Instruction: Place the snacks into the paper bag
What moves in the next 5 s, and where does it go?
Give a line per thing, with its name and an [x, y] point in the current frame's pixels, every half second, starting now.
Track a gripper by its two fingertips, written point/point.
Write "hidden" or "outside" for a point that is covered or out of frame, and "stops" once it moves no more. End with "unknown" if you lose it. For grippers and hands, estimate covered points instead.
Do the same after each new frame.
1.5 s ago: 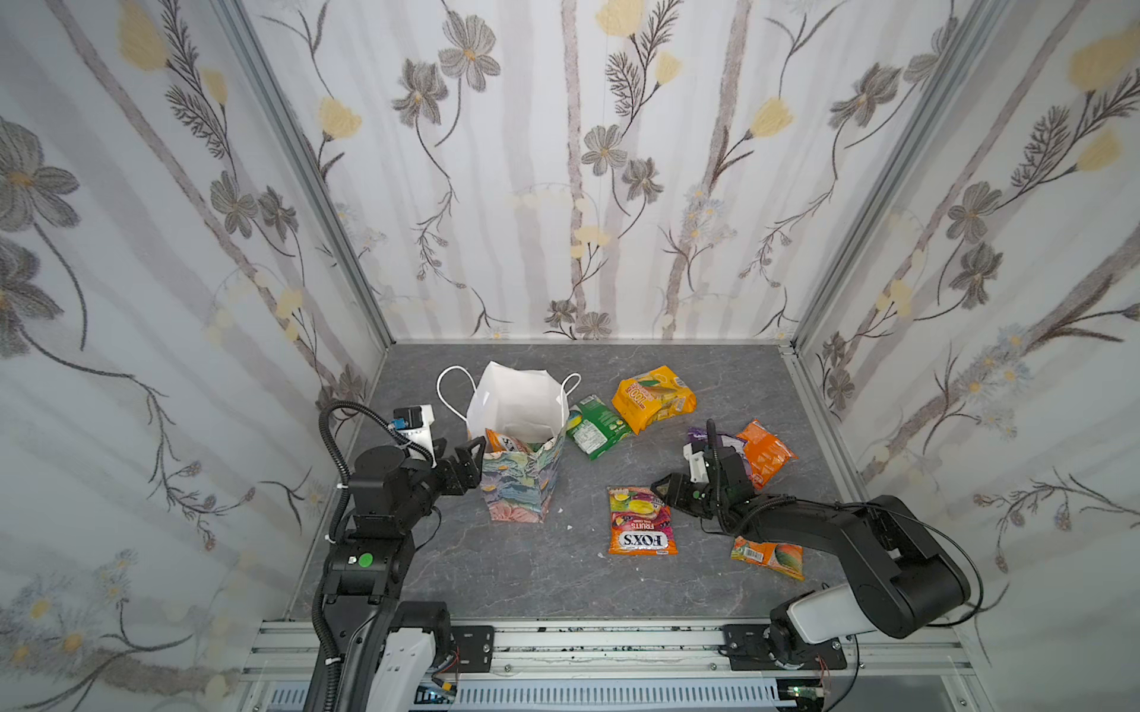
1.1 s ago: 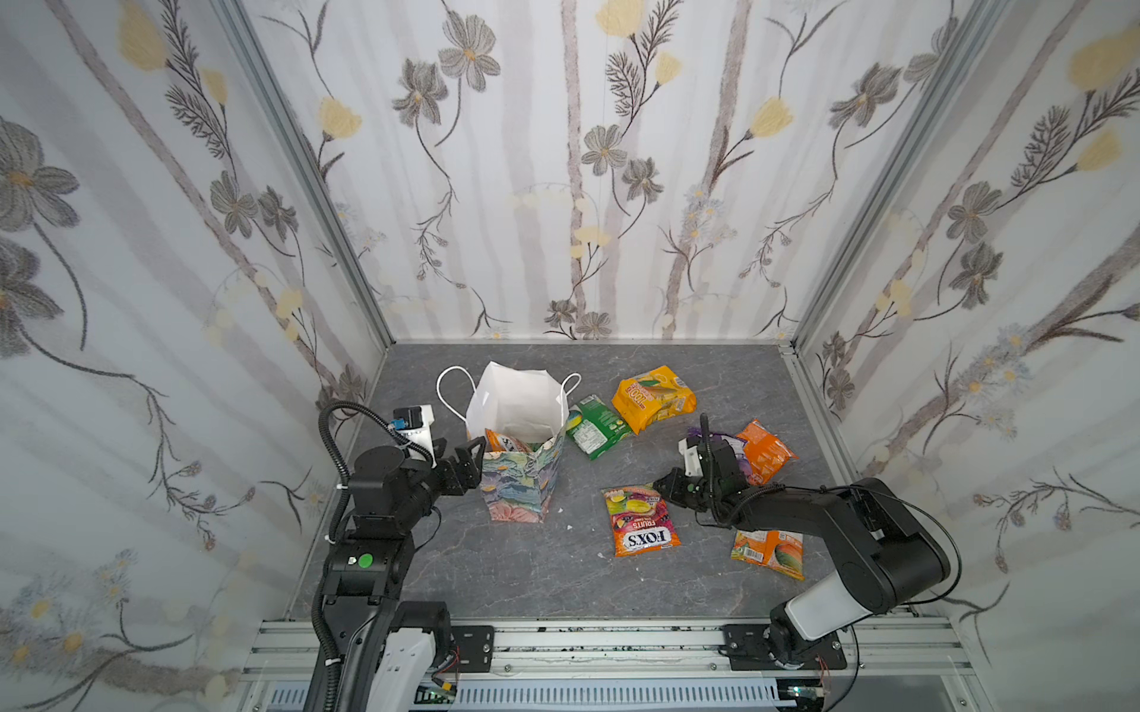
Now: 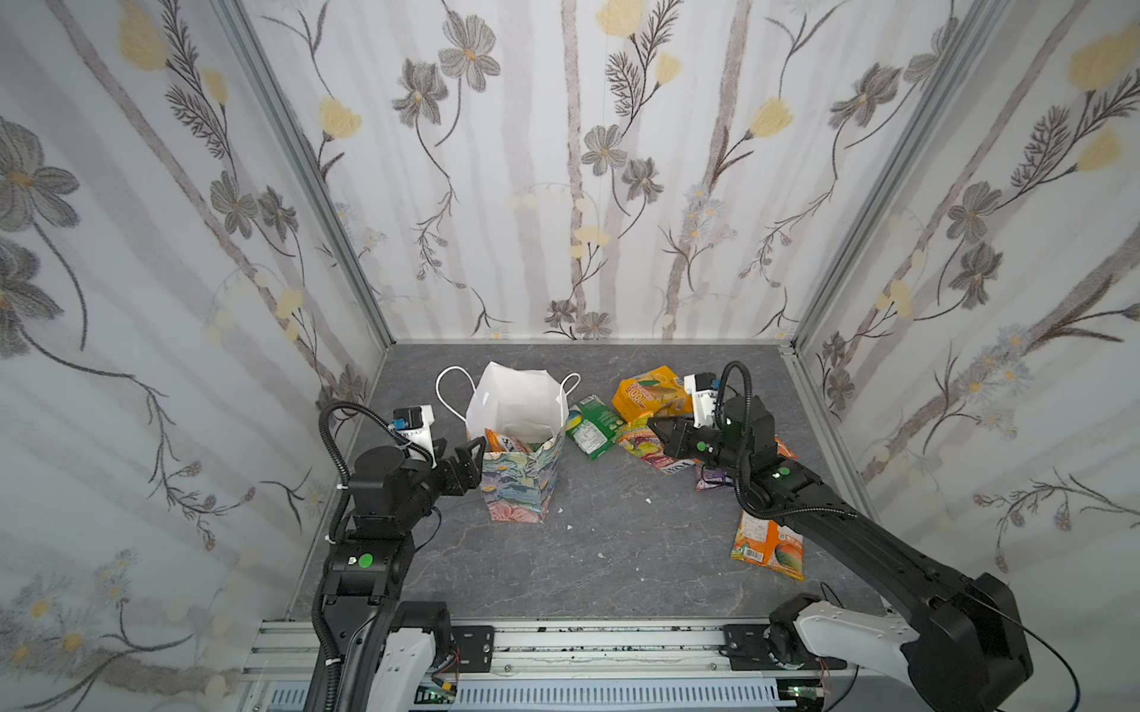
colorful Fox's candy packet: [661, 443] [625, 429] [588, 414] [550, 408] [517, 379] [511, 402] [512, 417] [514, 429] [515, 439] [517, 449] [517, 449]
robot's right gripper: [646, 422]/[647, 422] [638, 396]/[638, 396] [614, 376]/[614, 376] [562, 365]/[562, 365] [523, 345]/[523, 345] [506, 368]/[506, 368] [505, 382]/[505, 382] [504, 393]/[511, 387] [500, 394]/[511, 383] [536, 391]/[550, 379] [645, 404]/[694, 391]

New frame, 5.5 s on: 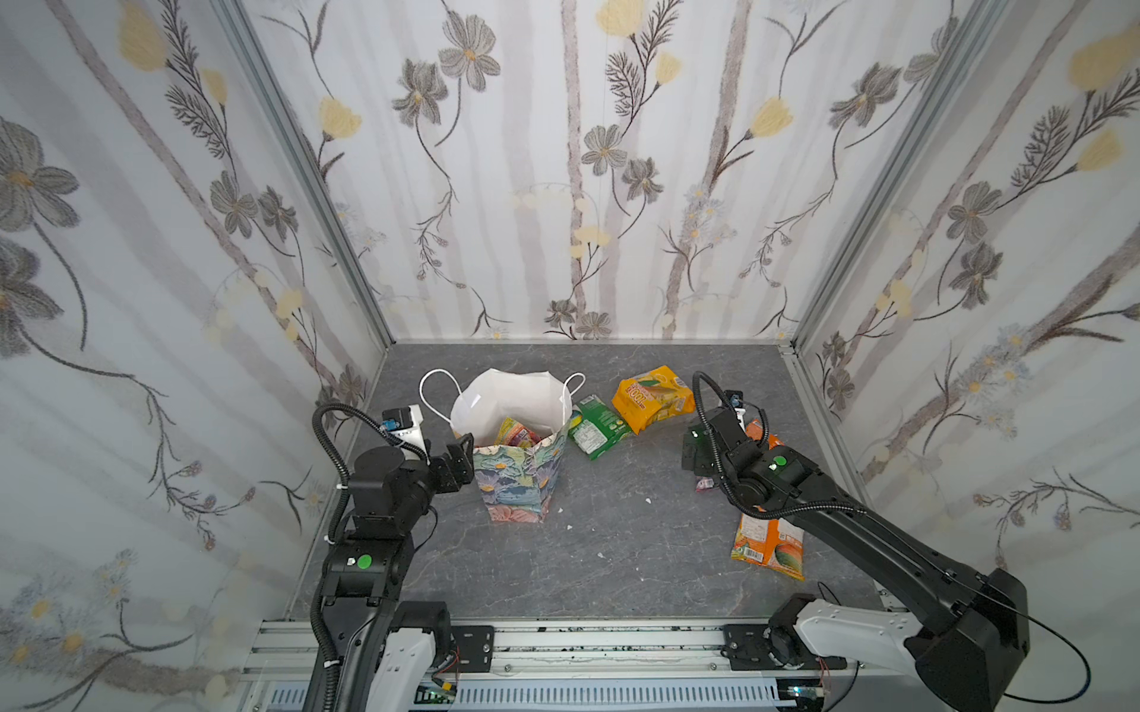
orange and white snack packet: [769, 538] [769, 538] [769, 538] [760, 536] [715, 525] [670, 515] [652, 511] stops
robot's right gripper: [693, 443]/[742, 449] [733, 480]/[776, 503] [748, 486]/[786, 515] [735, 489]/[772, 516] [696, 483]/[728, 505] [627, 480]/[656, 494] [647, 464]/[677, 474] [681, 499]/[707, 513] [677, 495]/[697, 507] [674, 493]/[691, 503] [681, 489]/[685, 491]

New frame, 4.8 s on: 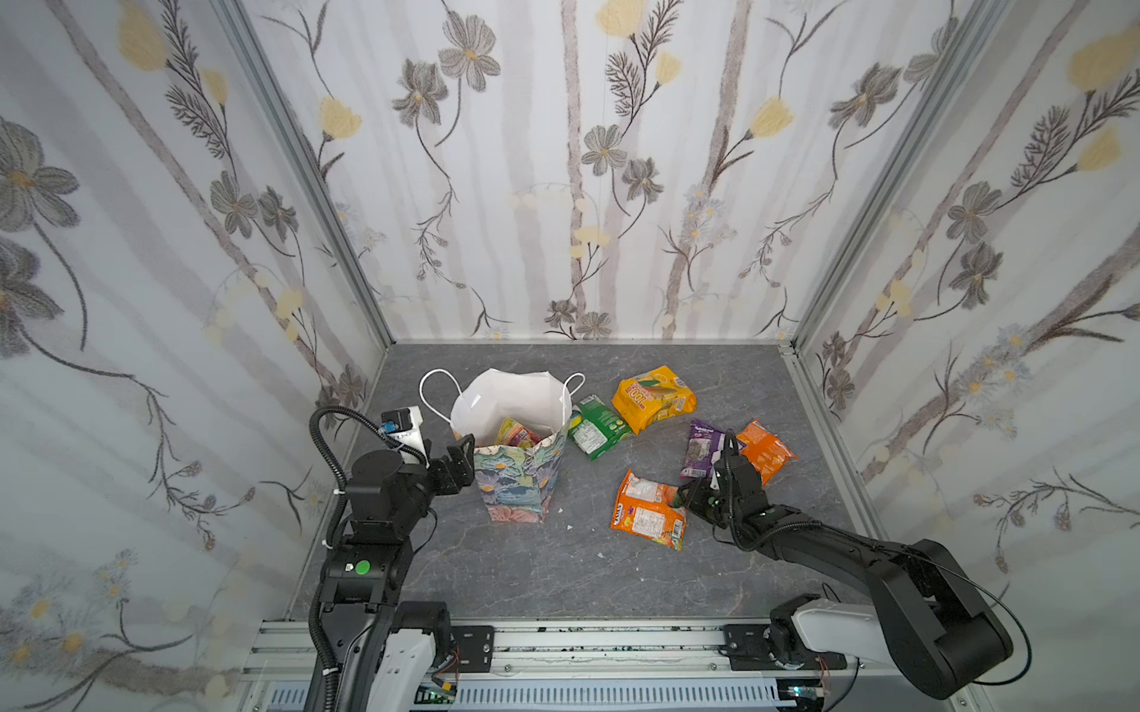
orange and white snack packet: [650, 509] [649, 509] [648, 509] [648, 509] [648, 509] [648, 509] [645, 511] [651, 508] [672, 468] [656, 435] [635, 395]
robot's right gripper: [678, 491]/[687, 497] [681, 480]/[681, 480] [671, 443]/[671, 443] [665, 436]/[678, 441] [666, 481]/[693, 492] [666, 478]/[688, 486] [662, 478]/[672, 482] [661, 463]/[661, 463] [660, 429]/[660, 429] [650, 392]/[650, 392] [636, 345]/[636, 345]

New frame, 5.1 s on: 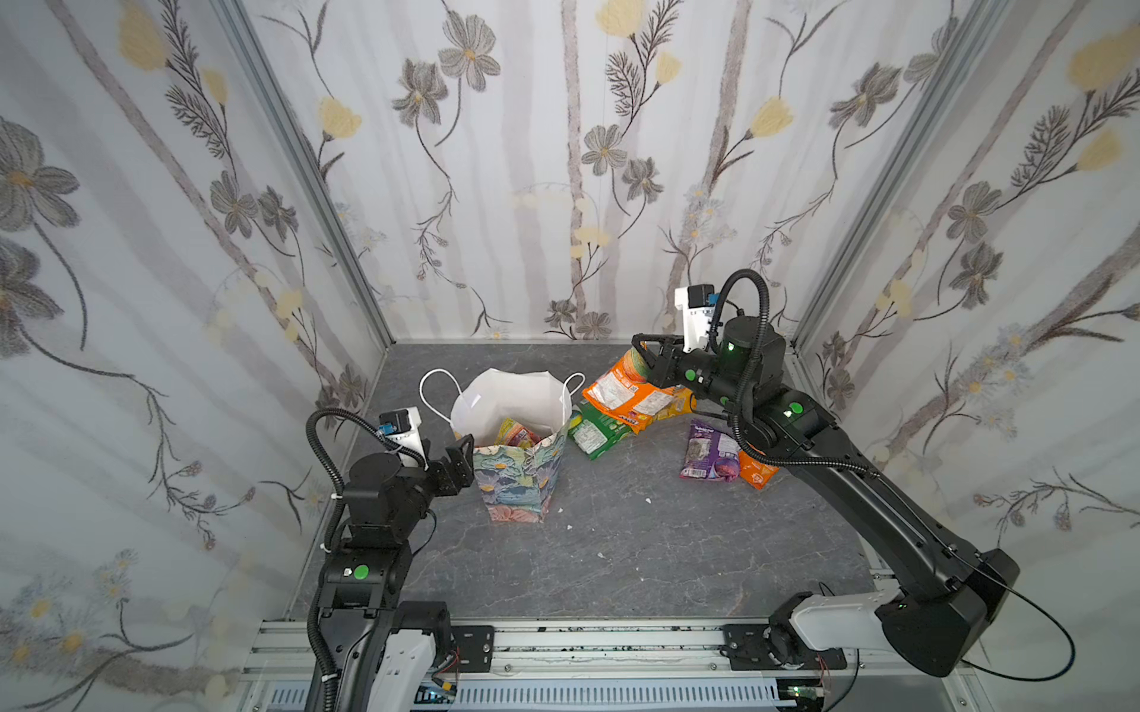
orange and white snack packet: [632, 390] [611, 344] [572, 310] [533, 338] [518, 376] [520, 390] [521, 404] [522, 418] stops
robot's right gripper: [633, 338]/[633, 338] [617, 283]/[617, 283] [571, 253]/[571, 253] [516, 292]/[516, 292] [500, 334]/[500, 334] [502, 348]/[502, 348] [505, 353]/[505, 353] [492, 365]/[520, 341] [482, 355]/[517, 329] [546, 346]/[590, 322] [666, 374]/[718, 368]

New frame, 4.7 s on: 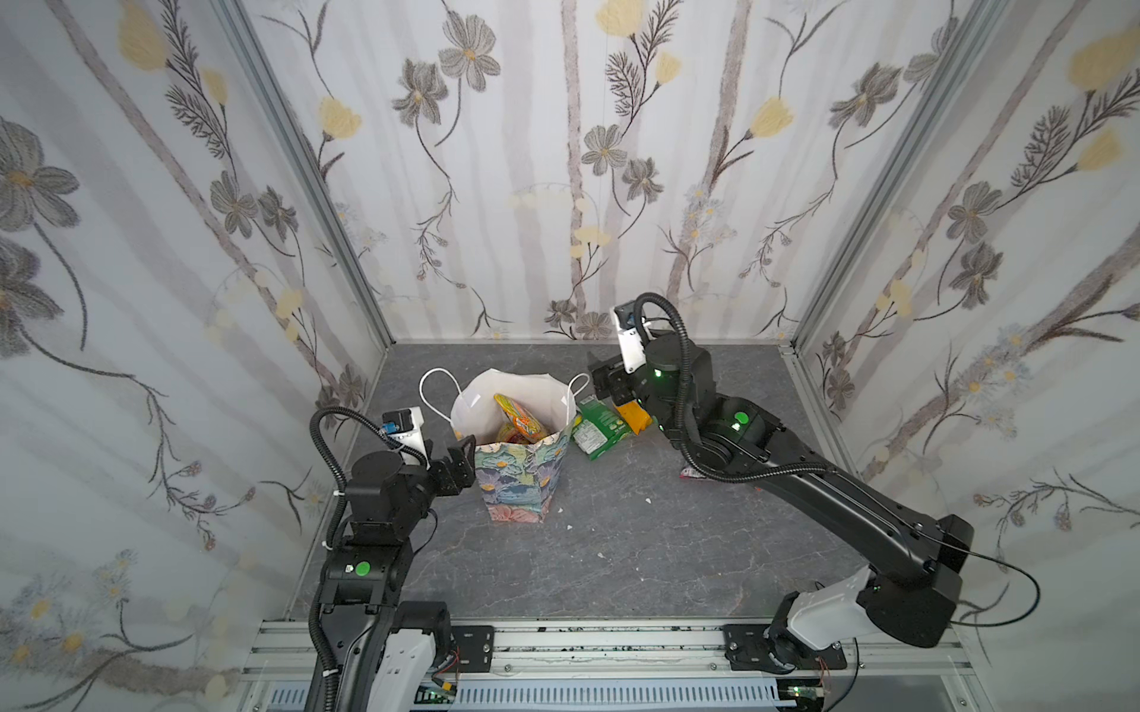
purple snack packet: [712, 452] [712, 452] [712, 452] [712, 452] [712, 452] [700, 457] [669, 468] [657, 472] stops
robot's right gripper: [593, 353]/[643, 333] [677, 406]/[726, 403] [692, 429]/[739, 430] [696, 450]/[740, 453] [697, 447]/[738, 452] [682, 459]/[722, 462] [650, 474]/[689, 473] [671, 464]/[707, 469] [677, 472]/[706, 484] [672, 464]/[697, 476] [671, 460]/[689, 470]

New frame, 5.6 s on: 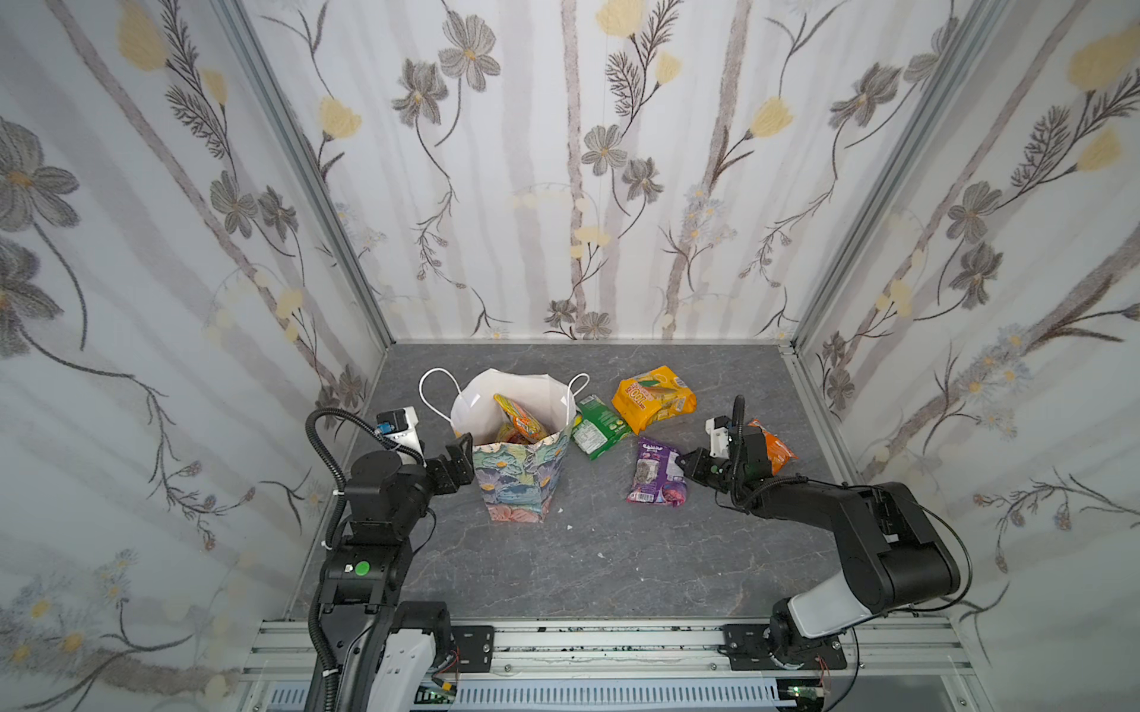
purple snack packet: [659, 473] [672, 459] [667, 431] [645, 399] [619, 371] [562, 353] [530, 367] [513, 394] [510, 418] [520, 437] [524, 436]
robot's right gripper: [676, 461]/[677, 461] [681, 441]/[681, 441] [673, 410]/[673, 410] [659, 373]/[659, 373] [633, 347]/[633, 347] [573, 327]/[573, 327] [532, 332]/[532, 332] [512, 369]/[512, 369] [510, 393]/[510, 393] [502, 395]/[515, 384] [505, 380]/[520, 368]

